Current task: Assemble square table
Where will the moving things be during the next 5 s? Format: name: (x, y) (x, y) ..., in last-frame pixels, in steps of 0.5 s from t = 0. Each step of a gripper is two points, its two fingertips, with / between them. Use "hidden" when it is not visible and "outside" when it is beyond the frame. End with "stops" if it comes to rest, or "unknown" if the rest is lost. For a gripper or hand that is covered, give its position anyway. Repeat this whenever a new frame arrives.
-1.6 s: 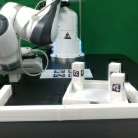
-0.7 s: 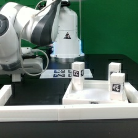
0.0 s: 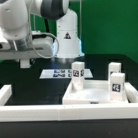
white table leg: (26, 63) (28, 64) (29, 65) (27, 65) (45, 65) (52, 66) (57, 67) (62, 67) (66, 69) (72, 72) (72, 75)
gripper: (21, 64)/(29, 64) (25, 67)/(33, 67) (25, 66)/(34, 66) (20, 66)/(29, 67) (38, 65)/(48, 65) (44, 67)/(55, 68) (51, 66)/(62, 66) (57, 68)/(68, 68) (60, 70)/(72, 70) (67, 73)/(78, 73) (66, 75)/(78, 75)

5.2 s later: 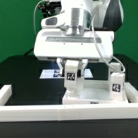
white table leg: (71, 76) (75, 80) (76, 82) (76, 83) (76, 83) (76, 83) (76, 83) (76, 83) (76, 82) (74, 82) (74, 82)
gripper: (66, 76)/(77, 77) (69, 80)/(80, 81) (71, 83)/(83, 84) (70, 84)/(82, 84) (64, 84)/(88, 85) (62, 78)/(88, 79) (63, 77)/(89, 77) (59, 80)/(84, 78) (65, 80)/(84, 79) (69, 80)/(80, 79) (69, 79)/(80, 80)

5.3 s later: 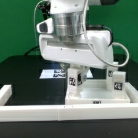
white table leg: (74, 82) (76, 82) (76, 82) (76, 82) (76, 82) (76, 82) (77, 82) (78, 82) (79, 82) stops
white square tabletop with legs: (96, 93) (97, 92) (97, 92) (97, 92) (97, 92) (97, 92) (98, 92) (98, 92) (99, 91) stops
gripper: (71, 79)/(80, 81) (74, 78)/(80, 81) (69, 77)/(85, 83) (64, 78)/(87, 81) (66, 78)/(91, 78) (66, 78)/(89, 75) (72, 77)/(82, 76) (72, 77)/(83, 76) (75, 77)/(86, 77) (76, 77)/(85, 79) (78, 76)/(84, 79)

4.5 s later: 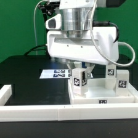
white table leg: (79, 82) (80, 82) (81, 82) (81, 82) (81, 82) (82, 82) (82, 82) (80, 83) (80, 83) (81, 83) (82, 83)
gripper: (76, 77)/(85, 79) (78, 76)/(84, 79) (74, 75)/(90, 79) (71, 76)/(94, 78) (70, 77)/(95, 76) (69, 78)/(93, 76) (76, 77)/(87, 76) (75, 77)/(86, 77) (76, 77)/(85, 78) (78, 76)/(83, 79) (74, 75)/(92, 79)

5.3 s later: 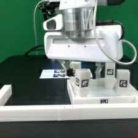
gripper: (71, 76)/(94, 79) (72, 77)/(97, 78) (71, 78)/(95, 76) (77, 78)/(88, 77) (77, 78)/(88, 78) (77, 77)/(87, 79) (78, 77)/(84, 79) (77, 77)/(85, 80) (71, 76)/(91, 80) (68, 77)/(93, 78) (70, 78)/(96, 77)

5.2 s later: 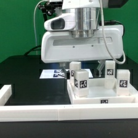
gripper: (70, 79)/(94, 77) (75, 78)/(89, 77) (76, 78)/(87, 78) (76, 77)/(86, 79) (77, 77)/(84, 80) (74, 77)/(87, 81) (68, 78)/(92, 80) (67, 79)/(93, 79) (70, 81)/(93, 77) (76, 80)/(87, 78) (74, 80)/(85, 79)

